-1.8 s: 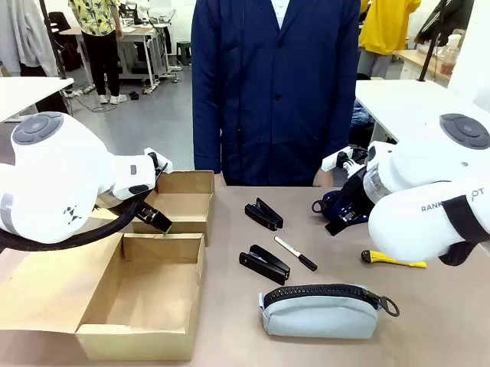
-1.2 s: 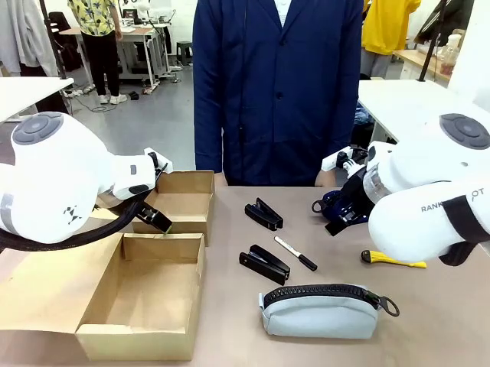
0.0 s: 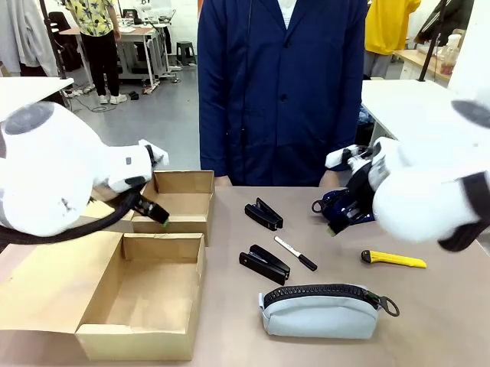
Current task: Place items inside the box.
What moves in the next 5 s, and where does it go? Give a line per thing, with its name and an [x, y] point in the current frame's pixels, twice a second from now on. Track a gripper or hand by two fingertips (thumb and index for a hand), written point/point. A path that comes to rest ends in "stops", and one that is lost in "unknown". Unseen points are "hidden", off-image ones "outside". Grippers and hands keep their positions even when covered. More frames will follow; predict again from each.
yellow utility knife: [394, 258] [394, 258] [394, 258] [394, 258] [394, 258] [394, 258] [397, 258] [373, 222] [305, 173] [231, 171] [168, 194]
hand on the left: [231, 190]/[225, 200] [231, 190]/[225, 200] [231, 190]/[225, 200] [230, 190]/[224, 200] [229, 190]/[224, 200] [224, 188]/[219, 197] [225, 188]/[220, 197] [238, 180]/[234, 188] [254, 167]/[257, 173] [230, 173]/[234, 179] [187, 187]/[181, 193]
hand on the right: [319, 187]/[325, 197] [320, 187]/[326, 197] [320, 184]/[325, 194] [315, 169]/[318, 177] [309, 154]/[311, 161] [364, 248]/[397, 265] [377, 247]/[393, 267] [364, 207]/[365, 223] [311, 155]/[302, 163] [290, 156]/[282, 163] [311, 185]/[317, 194]
robot's left gripper: [165, 218]/[138, 204] [84, 145]/[67, 157] outside outside stops
robot's right gripper: [361, 215]/[335, 228] outside outside outside outside outside outside outside outside [433, 200]/[429, 189] [390, 210]/[379, 206]

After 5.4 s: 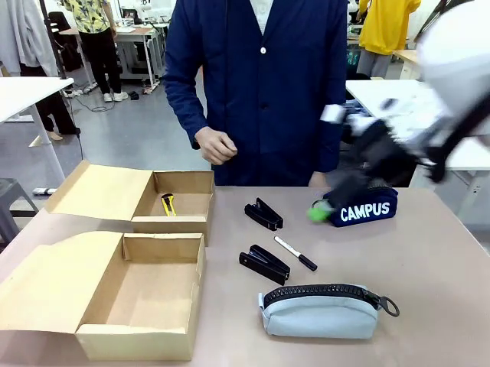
black stapler: [264, 214] [264, 214] [264, 214] [265, 214] [268, 214] [270, 213] [269, 207] [256, 186] [213, 198] [187, 206] [185, 207]
hand on the left: [236, 150]/[233, 155] outside outside [242, 170]/[239, 180] [272, 159]/[269, 172] [311, 162]/[306, 173] [287, 214]/[277, 223] [268, 185]/[264, 198] [224, 198]/[215, 209] [197, 206]/[186, 216] [205, 190]/[196, 198]
robot's right gripper: [319, 209]/[301, 217] [279, 212]/[258, 222] [286, 213]/[263, 224] [269, 216]/[245, 225] [274, 214]/[250, 223] [323, 182]/[299, 182] [317, 241]/[303, 245] [385, 301]/[396, 327] [385, 300]/[397, 327] [353, 272]/[347, 291] [323, 260]/[304, 276]

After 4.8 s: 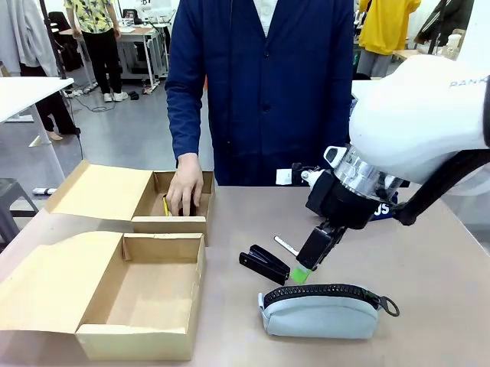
black stapler: [265, 265] [265, 265] [265, 265] [265, 265] [265, 265] [262, 266] [267, 264] [274, 261] [350, 321] [338, 301] [315, 245]
navy CAMPUS pencil case: [358, 206] [358, 206] [358, 206] [358, 206] [358, 206] [358, 206] [357, 204] [356, 201] [310, 153] [277, 144] [165, 183]
hand on the left: [197, 205]/[186, 216] [217, 167]/[210, 173] outside outside outside [225, 190]/[219, 198] [226, 189]/[221, 197] [228, 187]/[223, 196] [270, 124]/[265, 133] [266, 137]/[258, 144] [172, 171]/[151, 167]
hand on the right: outside outside outside outside outside [325, 163]/[332, 176] outside outside [314, 128]/[317, 151] [309, 118]/[316, 121] [316, 185]/[322, 192]
robot's right gripper: [317, 263]/[297, 279] [308, 258]/[284, 275] [280, 252]/[254, 268] [274, 259]/[248, 276] [274, 260]/[248, 278] [261, 271]/[260, 272] [267, 266]/[256, 274] [281, 261]/[267, 269] [350, 320]/[332, 327] [340, 298]/[320, 297] [307, 260]/[289, 248]

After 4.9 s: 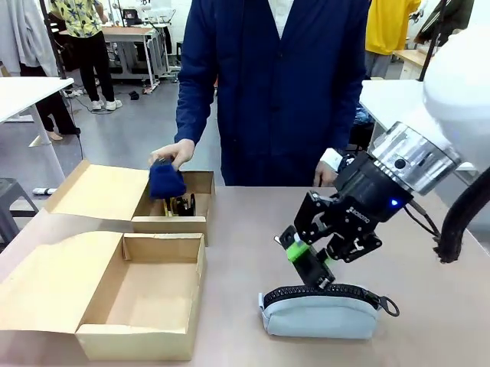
black stapler: [307, 258] [347, 193] [230, 269] [156, 306] [143, 296] [129, 289] [136, 291] [138, 305] stops
navy CAMPUS pencil case: [166, 180] [160, 197] [165, 197] [166, 196] hidden hidden hidden hidden hidden hidden [167, 196]
hand on the left: [175, 167]/[152, 164] [162, 184]/[145, 182] [170, 195]/[155, 206] [173, 183]/[156, 194] outside outside outside outside outside outside [299, 246]/[291, 255]
robot's right gripper: [308, 269]/[289, 257] [349, 201]/[335, 184] [230, 278]/[209, 270] [166, 307]/[142, 310] [157, 305]/[133, 308] [138, 289]/[115, 290] [157, 283]/[108, 286] [153, 284]/[104, 284] [166, 283]/[118, 279] [267, 274]/[234, 250] [274, 266]/[244, 238]

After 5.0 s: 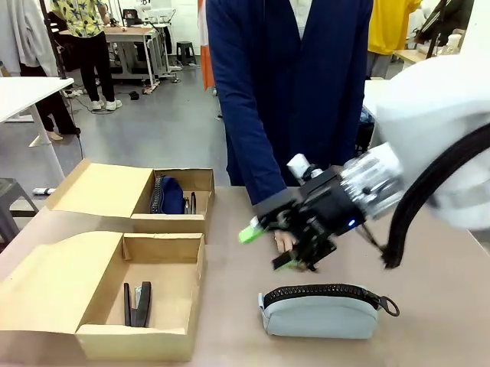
white marker with black cap: [296, 253] [265, 197] [192, 179] [205, 204] stops
hand on the left: [299, 246]/[291, 255] [272, 195]/[271, 207] [189, 176]/[184, 187] [206, 186]/[193, 197] [228, 181]/[222, 188] outside outside outside outside [210, 181]/[204, 189] [171, 167]/[170, 178]
hand on the right: outside [324, 187]/[330, 196] [320, 187]/[326, 196] [318, 187]/[324, 196] [313, 187]/[319, 196] [308, 186]/[314, 196] [306, 186]/[312, 195] [307, 186]/[313, 196] [306, 187]/[312, 196] [286, 169]/[291, 180] [200, 175]/[201, 194]
robot's right gripper: [274, 266]/[244, 238] [327, 234]/[317, 187] [452, 255]/[470, 200] outside outside outside outside [368, 230]/[366, 224] [343, 253]/[349, 276] [294, 262]/[303, 299] [311, 298]/[322, 334]

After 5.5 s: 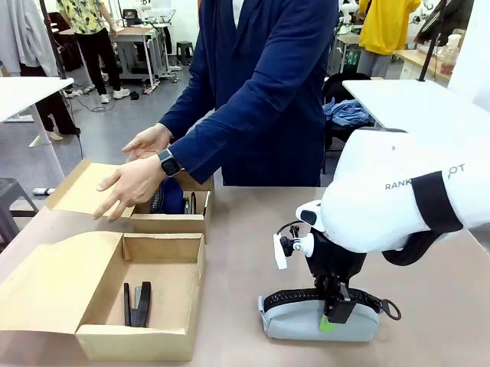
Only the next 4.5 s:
light blue pencil case: [322, 315] [329, 326] [344, 300] [355, 272] [252, 291] [171, 302] [156, 284] [140, 281] [140, 281] [137, 296]
cardboard box with hinged lid: [142, 199] [168, 185] [172, 199] [172, 202] [172, 203] hidden hidden hidden hidden hidden
hand on the left: [123, 150]/[127, 164] [152, 102]/[146, 127] [206, 151]/[195, 151] [211, 157]/[205, 167] outside outside outside outside outside outside
hand on the right: [98, 188]/[94, 217] [131, 132]/[112, 171] [191, 177]/[194, 190] [202, 192]/[209, 203] outside outside outside outside outside outside
robot's right gripper: [318, 307]/[324, 328] [327, 320]/[328, 326] [344, 286]/[343, 287] [360, 262]/[358, 263] [248, 258]/[244, 256] [165, 285]/[159, 285] [159, 256]/[153, 255] [141, 257]/[136, 256] [147, 258]/[143, 257] [138, 280]/[134, 280]

